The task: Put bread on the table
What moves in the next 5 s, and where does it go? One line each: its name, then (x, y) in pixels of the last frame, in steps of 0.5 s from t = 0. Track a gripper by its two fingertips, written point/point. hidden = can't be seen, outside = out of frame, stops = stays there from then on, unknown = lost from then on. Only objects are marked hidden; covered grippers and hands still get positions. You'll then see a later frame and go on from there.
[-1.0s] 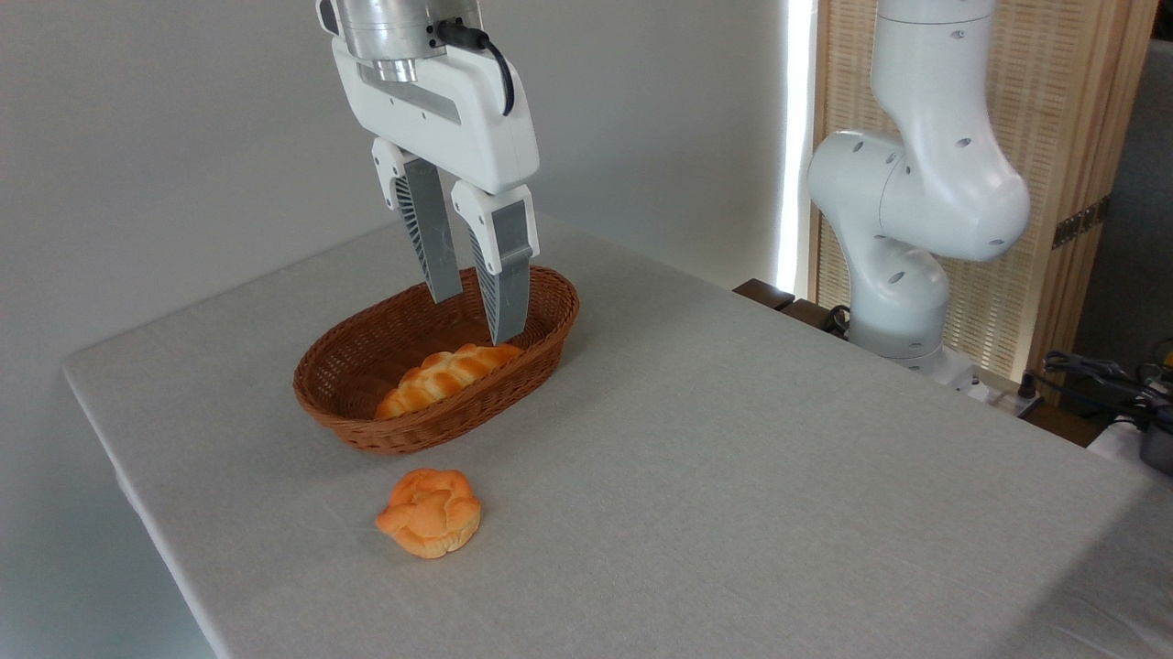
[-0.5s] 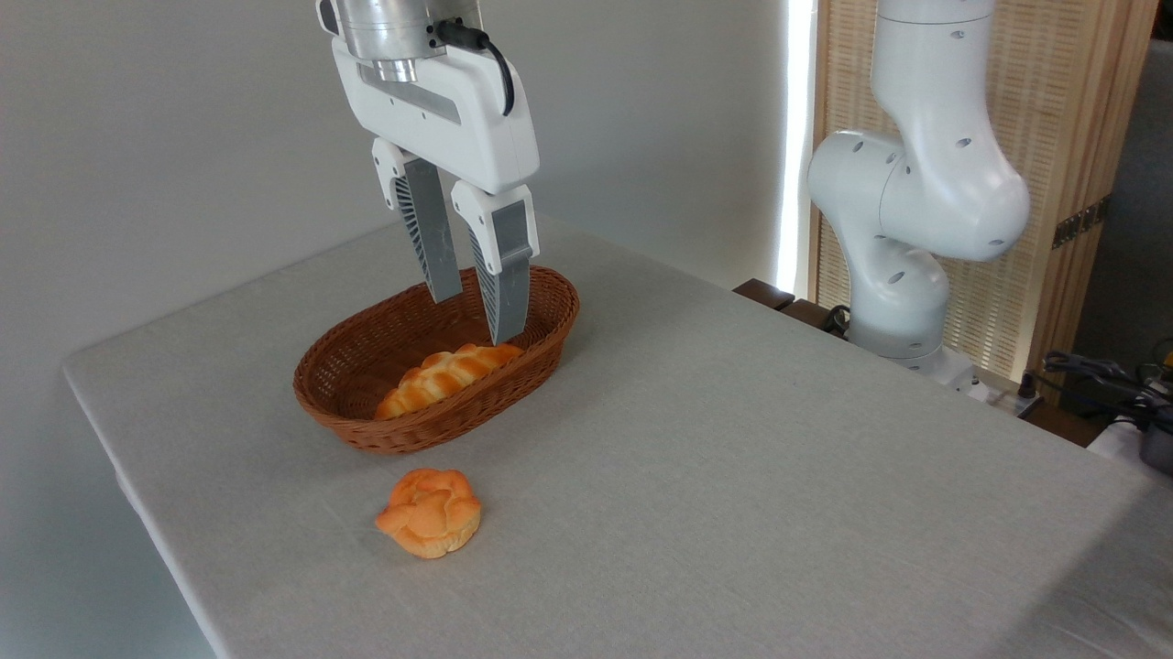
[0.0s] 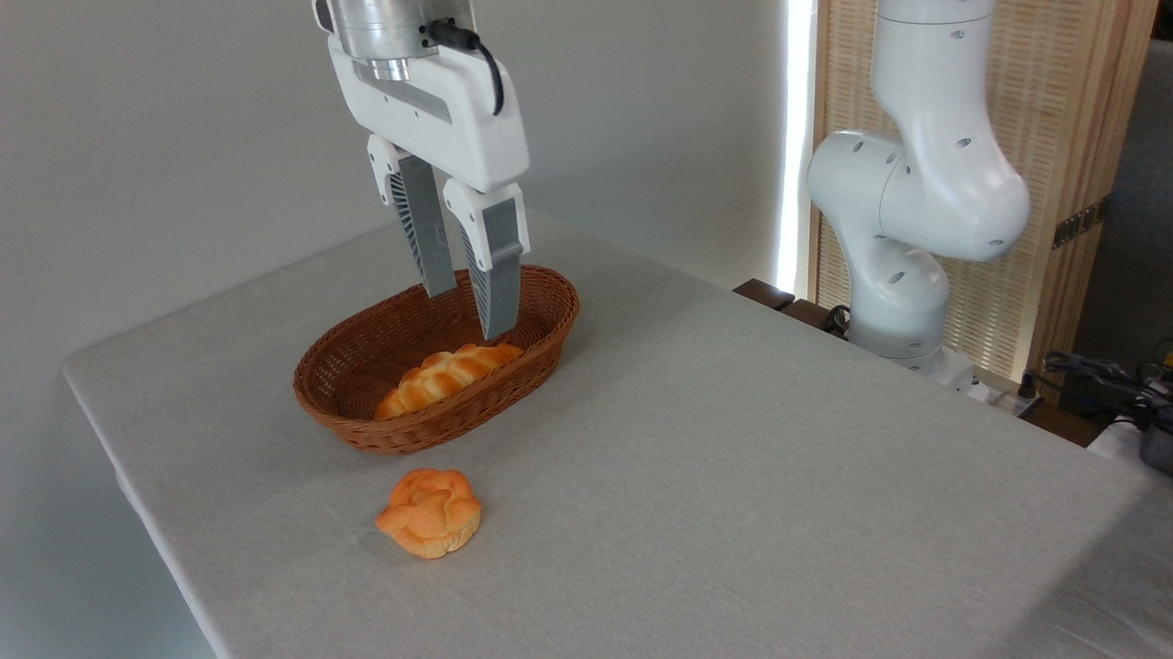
long croissant bread: (451, 383) (451, 383) (451, 383) (451, 383) (451, 383) (451, 383) (451, 383) (450, 381) (450, 382) (450, 374) (436, 341)
robot gripper: (442, 293)/(499, 335) (412, 276)/(458, 322) (416, 304)/(454, 346) (415, 334)/(448, 375) (416, 349)/(449, 391) (423, 355)/(455, 396) (429, 361)/(462, 401) (434, 365)/(467, 402) (440, 372)/(465, 399) (439, 362)/(461, 386) (424, 327)/(445, 350)

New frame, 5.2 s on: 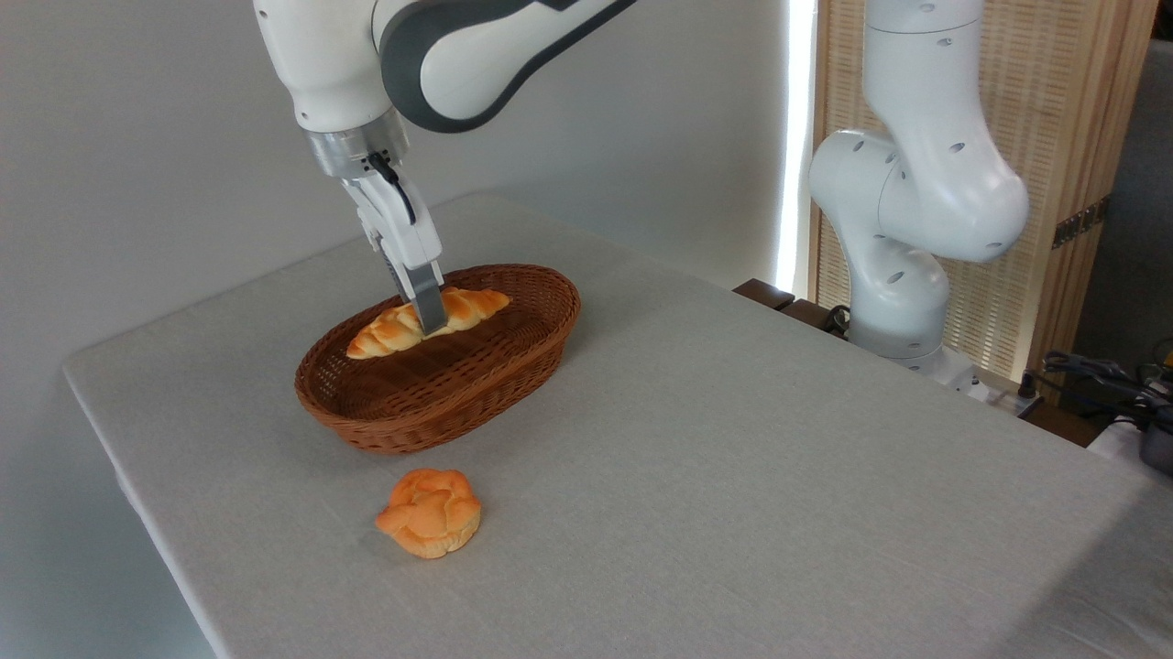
long croissant bread: (427, 322) (480, 335) (572, 392) (588, 428) (598, 450) stops
robot gripper: (414, 308)/(434, 329) (465, 321)/(488, 343) (555, 377)/(579, 401) (566, 398)/(601, 429) (544, 381)/(590, 419) (472, 309)/(526, 351) (425, 272)/(483, 317) (420, 284)/(480, 328) (441, 286)/(503, 328) stops

